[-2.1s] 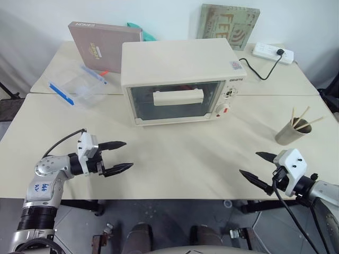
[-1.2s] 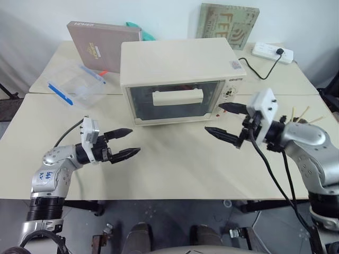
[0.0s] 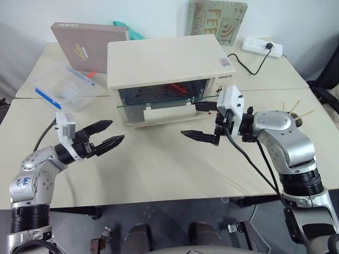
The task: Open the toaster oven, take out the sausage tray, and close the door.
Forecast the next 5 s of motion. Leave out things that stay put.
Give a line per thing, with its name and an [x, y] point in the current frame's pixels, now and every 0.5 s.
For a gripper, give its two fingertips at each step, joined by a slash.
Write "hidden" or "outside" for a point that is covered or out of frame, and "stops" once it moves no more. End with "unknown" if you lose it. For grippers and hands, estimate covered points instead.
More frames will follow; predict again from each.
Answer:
cream toaster oven: [168, 80] [163, 80] [162, 80] [160, 80] [167, 82] [172, 81] [175, 80] [175, 80] [169, 80] [162, 80] [159, 80]
glass oven door with cream handle: [166, 112] [162, 115] [162, 117] [161, 122] [167, 126] [172, 125] [175, 126] [175, 136] [171, 141] [166, 142] [164, 142]
ridged metal tray: [162, 89] [157, 89] [156, 89] [154, 90] hidden hidden [169, 89] [169, 89] [164, 89] [156, 90] [154, 91]
red sausage: [176, 88] [172, 88] [170, 88] [169, 89] hidden hidden [172, 93] [173, 93] [168, 93] [161, 94] [159, 94]
red sausage: [180, 86] [175, 86] [174, 86] [173, 87] hidden hidden [179, 88] [178, 88] [174, 88] [168, 88] [166, 88]
left gripper: [113, 121]/[125, 136] [106, 117]/[110, 122] [111, 115]/[113, 118] [125, 117]/[127, 119] [130, 122]/[132, 124] [133, 120]/[135, 122] [136, 120]/[138, 122] [143, 135]/[145, 137] [139, 136]/[140, 138] [126, 123]/[127, 125] [122, 129]/[123, 131]
right gripper: [192, 105]/[181, 132] [189, 110]/[178, 137] [188, 113]/[177, 141] [188, 122]/[176, 148] [189, 136]/[180, 161] [189, 140]/[183, 164] [207, 147]/[202, 172] [219, 131]/[211, 158] [199, 105]/[193, 127] [171, 92]/[172, 103] [159, 97]/[163, 105]

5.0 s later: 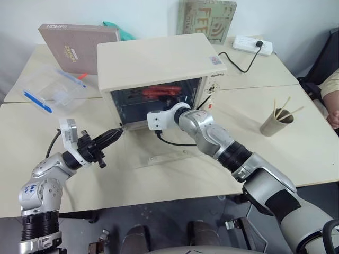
cream toaster oven: [159, 80] [158, 80] [158, 80] [158, 80] [160, 80] [165, 79] [164, 79] [164, 79] [164, 80] [171, 80] [171, 80]
glass oven door with cream handle: [164, 142] [163, 142] [163, 142] [163, 142] [165, 142] [169, 142] [168, 142] [168, 142] [168, 142] [172, 141] [172, 141]
ridged metal tray: [154, 91] [154, 90] [153, 93] [151, 97] [157, 108] [165, 116] [169, 125] [174, 126] [172, 130] [169, 132] [170, 133]
red sausage: [159, 94] [159, 92] [160, 95] [160, 99] [167, 114] [174, 120] [176, 129] [182, 129] [182, 133] [179, 134] [180, 135]
red sausage: [166, 88] [165, 86] [165, 85] [166, 85] [173, 95] [178, 101] [178, 109] [182, 106] [179, 107] [176, 110] [177, 111]
left gripper: [122, 129]/[123, 131] [124, 128]/[126, 131] [123, 127]/[125, 129] [123, 126]/[124, 128] [105, 124]/[110, 126] [101, 124]/[111, 126] [103, 124]/[113, 126] [114, 132]/[116, 134] [120, 137]/[117, 147] [131, 132]/[130, 148] [139, 132]/[136, 147]
right gripper: [159, 97]/[163, 105] [160, 94]/[162, 97] [162, 97]/[163, 100] [163, 102]/[164, 105] [169, 117]/[171, 120] [175, 123]/[176, 125] [179, 132]/[180, 134] [185, 133]/[186, 135] [186, 136]/[186, 138] [182, 137]/[183, 140] [183, 138]/[183, 141]

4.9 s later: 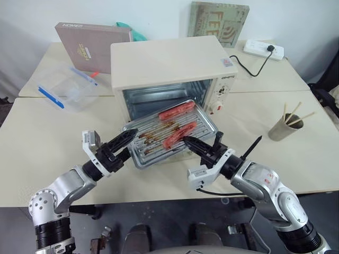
glass oven door with cream handle: [172, 141] [172, 141] [173, 141] [172, 142] [172, 142] [172, 143] [171, 140] [170, 124] [166, 107] [167, 104] [167, 103]
ridged metal tray: [170, 132] [171, 135] [170, 134] [164, 143] [129, 157] [91, 164] [69, 160] [61, 153] [67, 157] [92, 167] [143, 164]
red sausage: [180, 134] [180, 138] [178, 137] [174, 148] [147, 165] [118, 165] [99, 155] [90, 146] [95, 150] [121, 164] [166, 172]
red sausage: [177, 111] [178, 113] [175, 117] [172, 129] [143, 146] [114, 159] [94, 150] [85, 142] [90, 145] [117, 158] [164, 165]
left gripper: [138, 130]/[135, 148] [145, 139]/[144, 143] [146, 139]/[144, 143] [139, 146]/[138, 150] [104, 161]/[104, 165] [68, 173]/[69, 176] [49, 175]/[51, 177] [43, 169]/[46, 171] [49, 171]/[51, 173] [70, 175]/[72, 178] [119, 163]/[119, 166]
right gripper: [183, 138]/[183, 140] [183, 141]/[183, 144] [177, 141]/[177, 155] [192, 155]/[193, 183] [214, 149]/[213, 176] [217, 145]/[215, 165] [213, 150]/[212, 152] [205, 122]/[205, 124] [201, 92]/[201, 94] [200, 124]/[200, 126] [206, 139]/[206, 140]

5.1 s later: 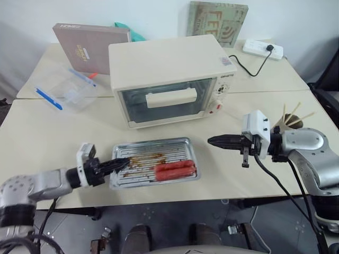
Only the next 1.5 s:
cream toaster oven: [170, 80] [181, 81] [186, 82] [186, 82]
glass oven door with cream handle: [167, 103] [177, 103] [181, 104] [181, 104]
ridged metal tray: [155, 162] [170, 158] [174, 159] [173, 162]
red sausage: [175, 174] [189, 171] [191, 173] [191, 177]
red sausage: [174, 166] [185, 144] [189, 145] [190, 149]
left gripper: [130, 159]/[129, 162] [147, 152]/[146, 155] [152, 150]/[149, 155] [154, 144]/[146, 158]
right gripper: [208, 140]/[208, 141] [217, 142]/[217, 144] [218, 140]/[217, 141] [219, 138]/[219, 140]

